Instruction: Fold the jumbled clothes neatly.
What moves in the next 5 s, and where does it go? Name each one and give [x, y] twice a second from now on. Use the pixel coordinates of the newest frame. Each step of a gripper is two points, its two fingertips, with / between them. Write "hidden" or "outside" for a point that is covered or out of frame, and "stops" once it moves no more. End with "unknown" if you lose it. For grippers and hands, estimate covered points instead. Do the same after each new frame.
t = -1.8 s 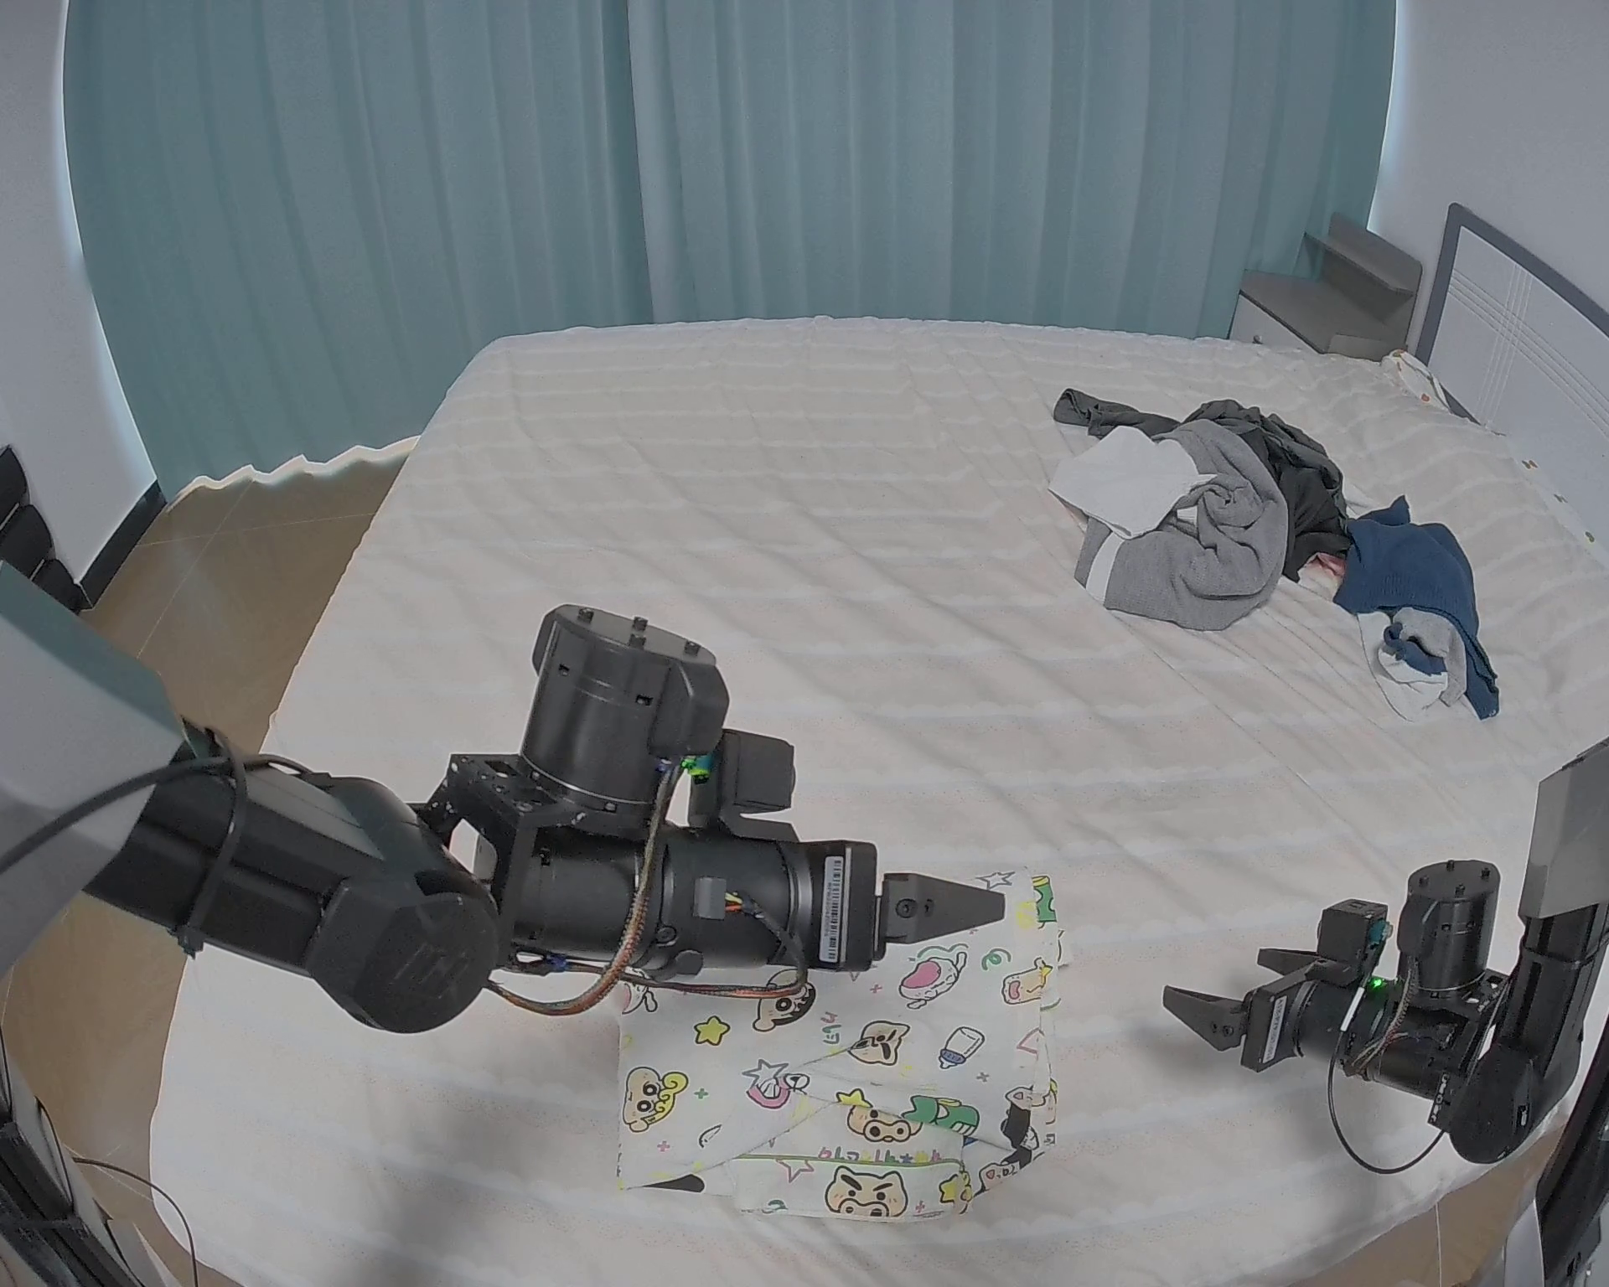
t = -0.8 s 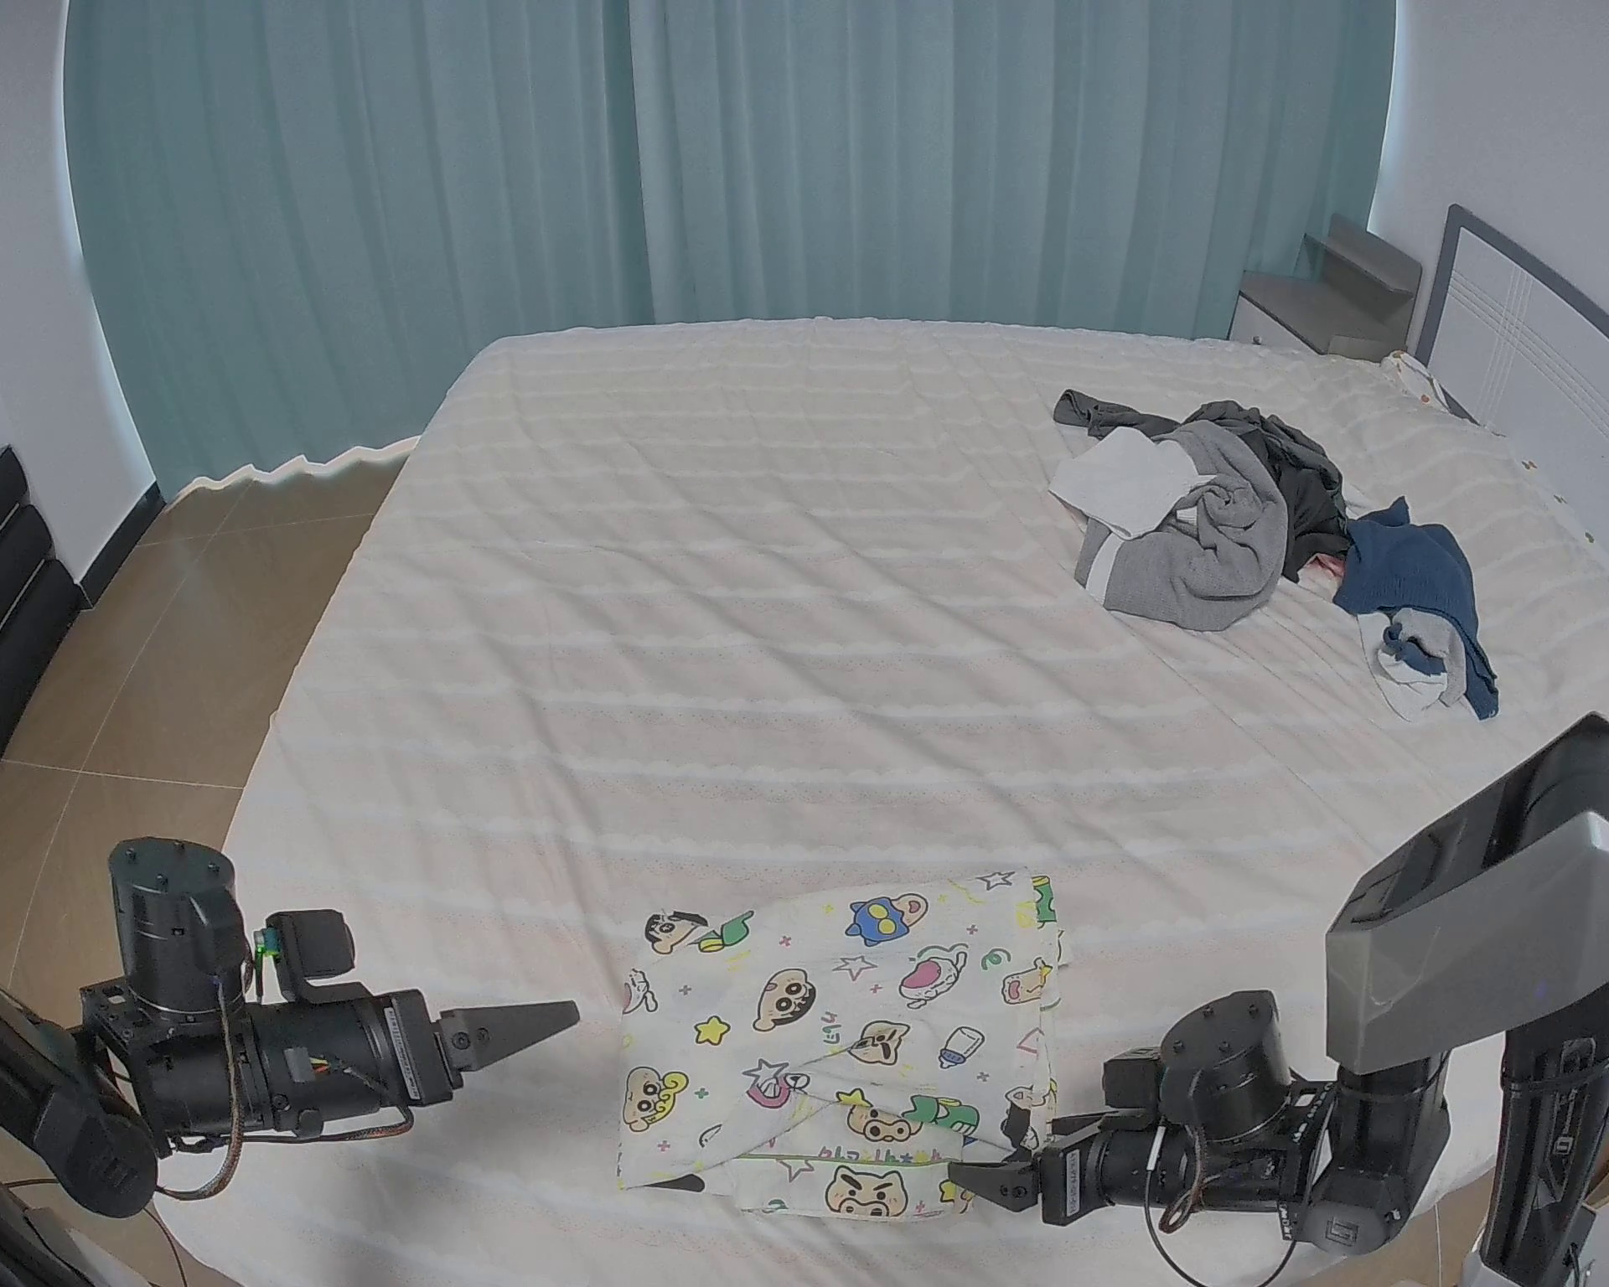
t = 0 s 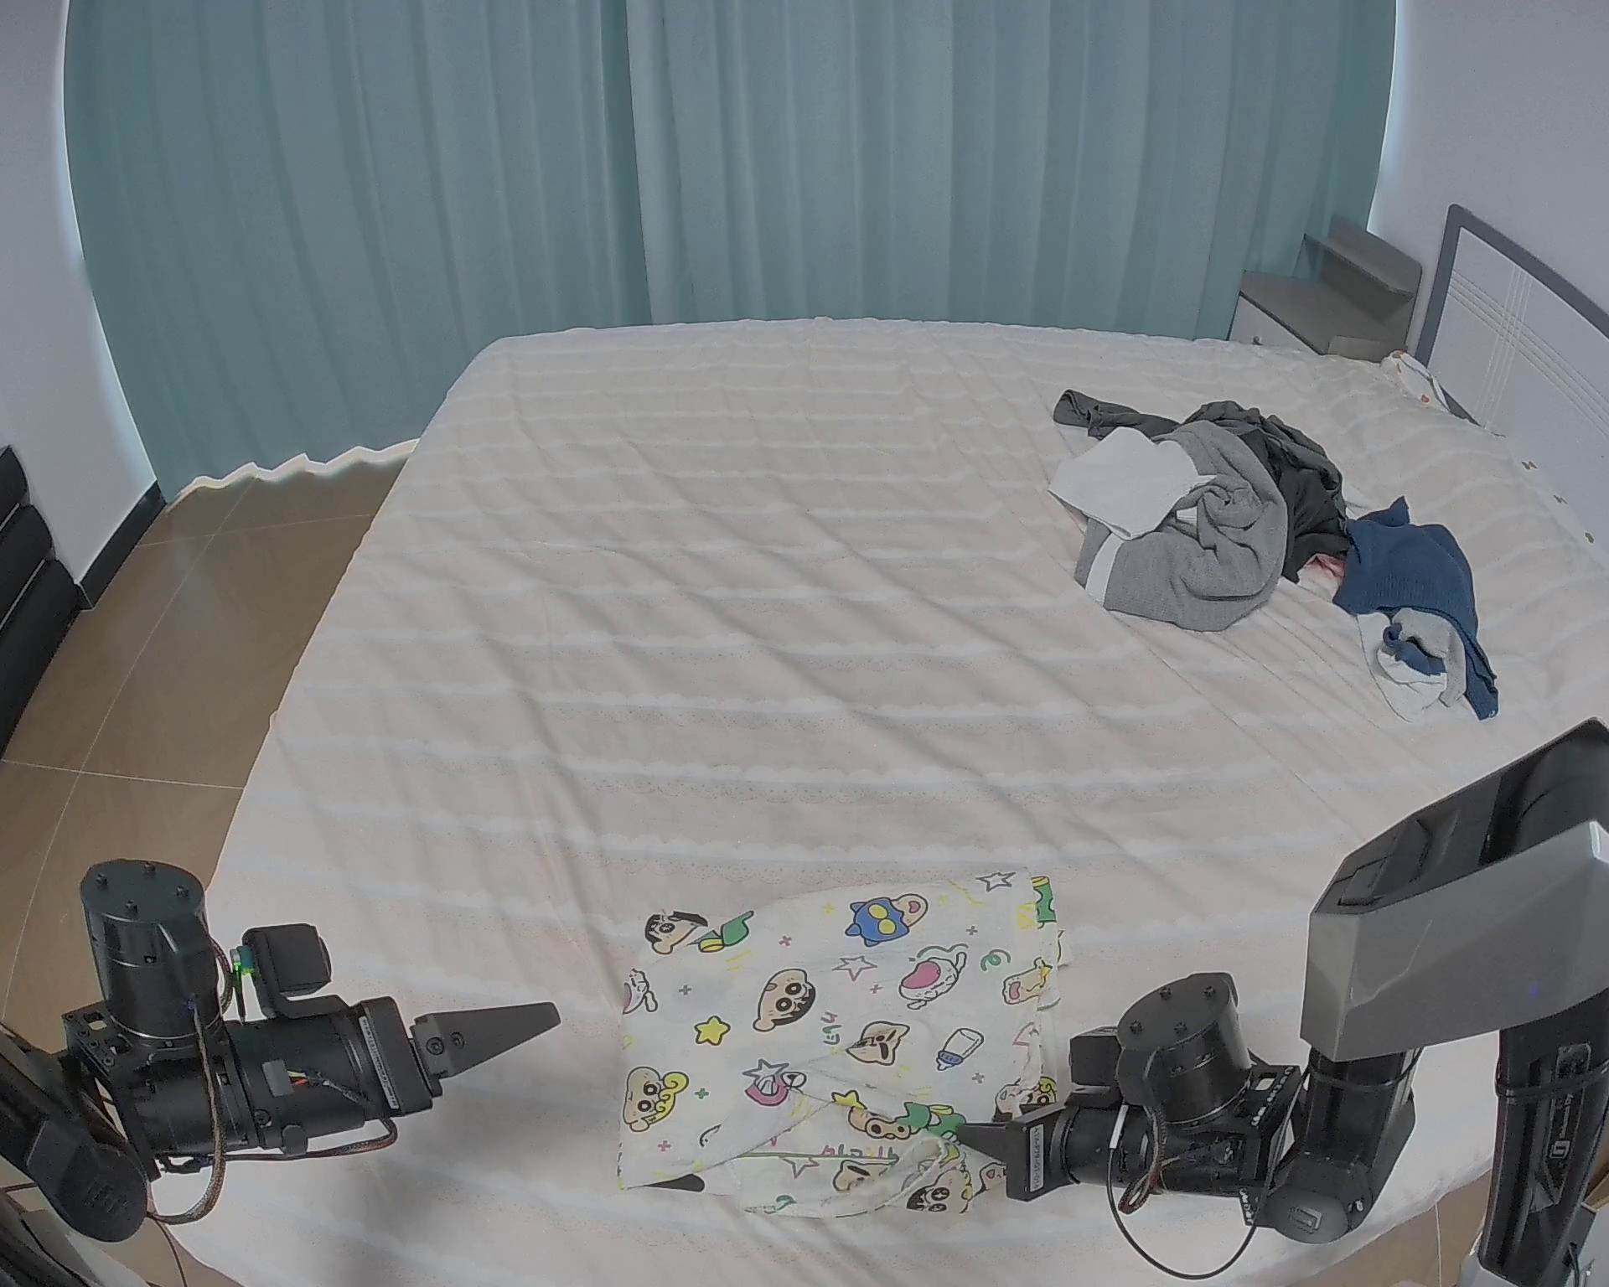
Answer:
robot's left gripper: [467, 1040]/[544, 1016] [467, 1044]/[544, 1021] [467, 1050]/[544, 1027] [468, 1052]/[545, 1030] [470, 1056]/[547, 1033] [476, 1029]/[557, 1000] [505, 988]/[604, 957] [560, 1014]/[650, 1014] [601, 1017]/[684, 1021] [628, 1031]/[710, 1044] [649, 1041]/[730, 1071]
robot's right gripper: [955, 1115]/[995, 1102] [1011, 1106]/[1016, 1104] [1050, 1122]/[1054, 1120] [1048, 1102]/[1053, 1101] [1060, 1117]/[1072, 1113] [1034, 1103]/[1144, 1077] [1053, 1031]/[1165, 1019] [1117, 920]/[1230, 938] [1154, 900]/[1263, 923] stops

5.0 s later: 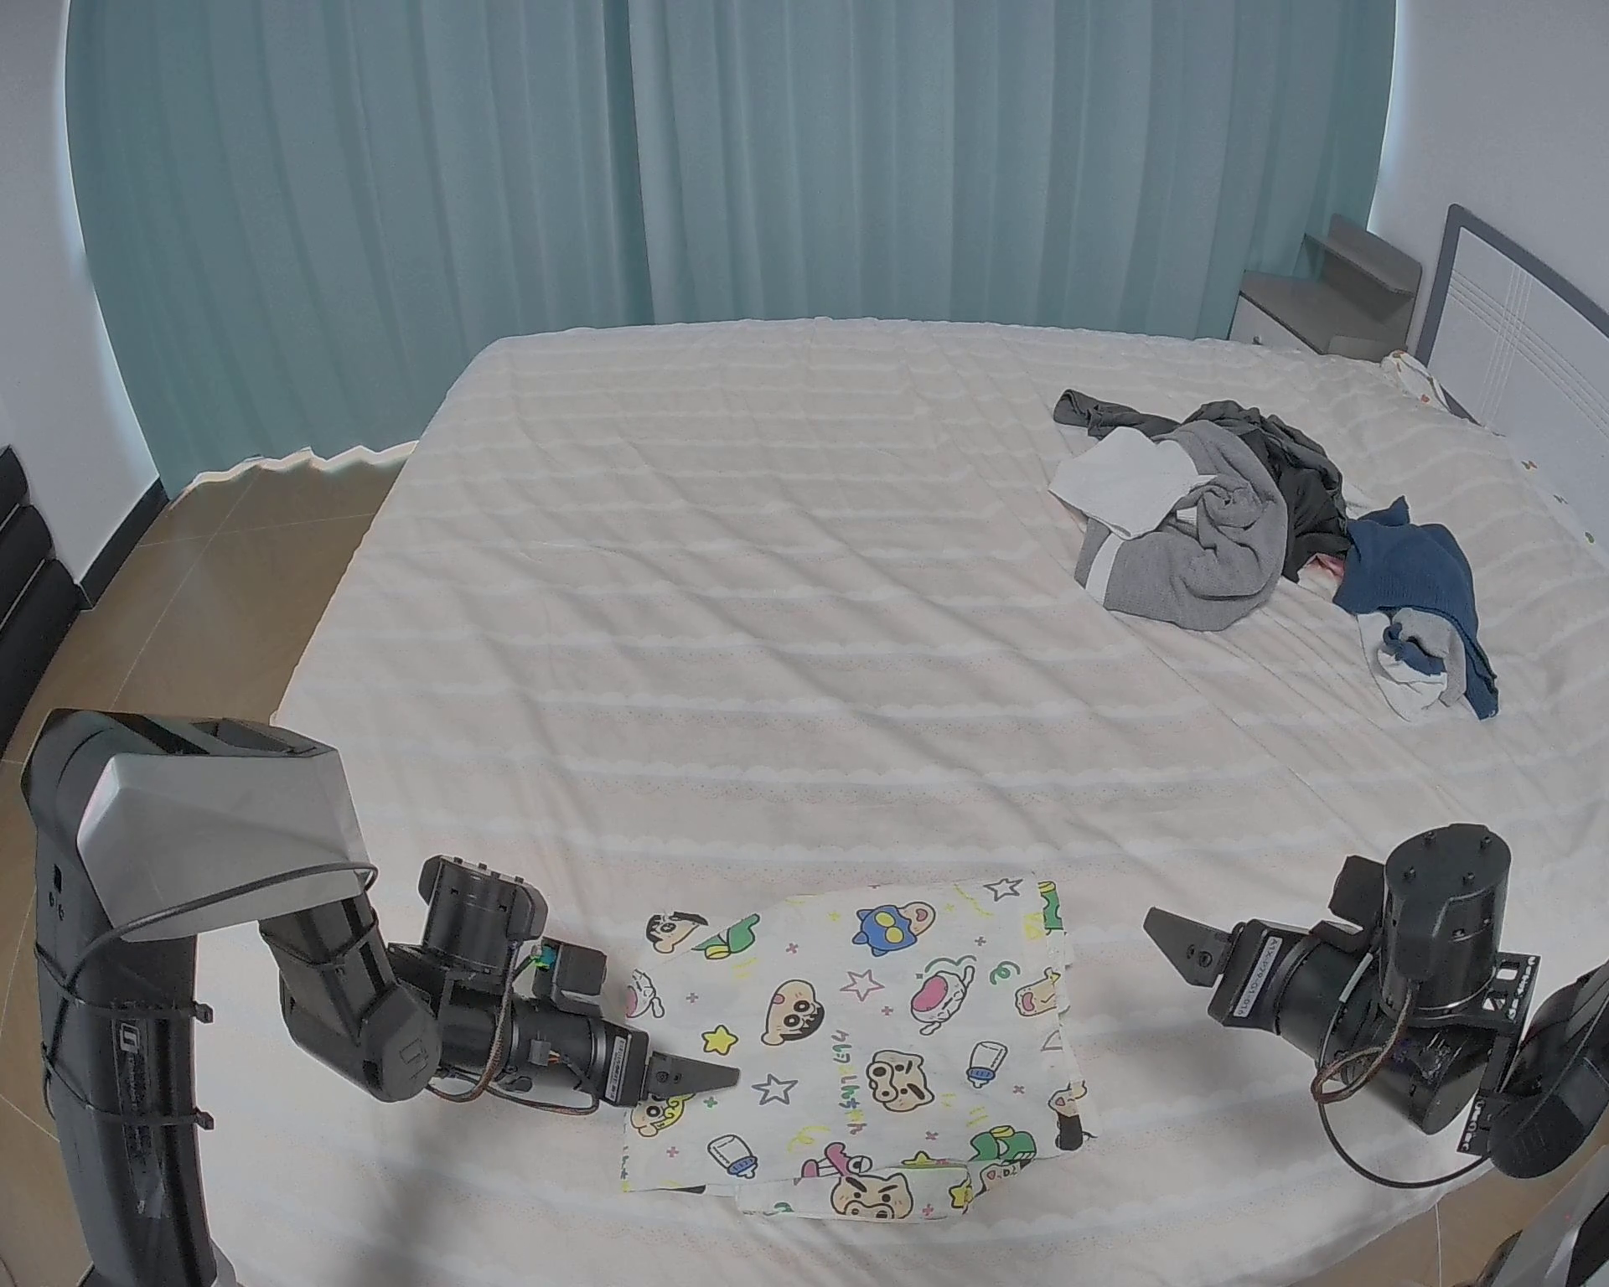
white cartoon-print garment: [850, 1053] [852, 1053] [735, 1030] [618, 1007] [479, 985] [357, 968] stops
robot's left gripper: [649, 1041]/[730, 1071] [685, 1046]/[739, 1067] [680, 1062]/[688, 1065] [510, 1004]/[517, 1004] [275, 962]/[279, 959] [210, 1006]/[234, 978] [165, 978]/[178, 942] [121, 875]/[112, 863] [205, 904]/[149, 933] outside outside
robot's right gripper: [1157, 901]/[1264, 925] [1158, 906]/[1265, 929] [1158, 911]/[1265, 933] [1158, 910]/[1263, 936] [1163, 907]/[1267, 934] [1192, 872]/[1292, 905] [1282, 845]/[1369, 882] [1433, 845]/[1502, 871] [1530, 959]/[1583, 973] [1588, 992]/outside [1568, 1019]/outside

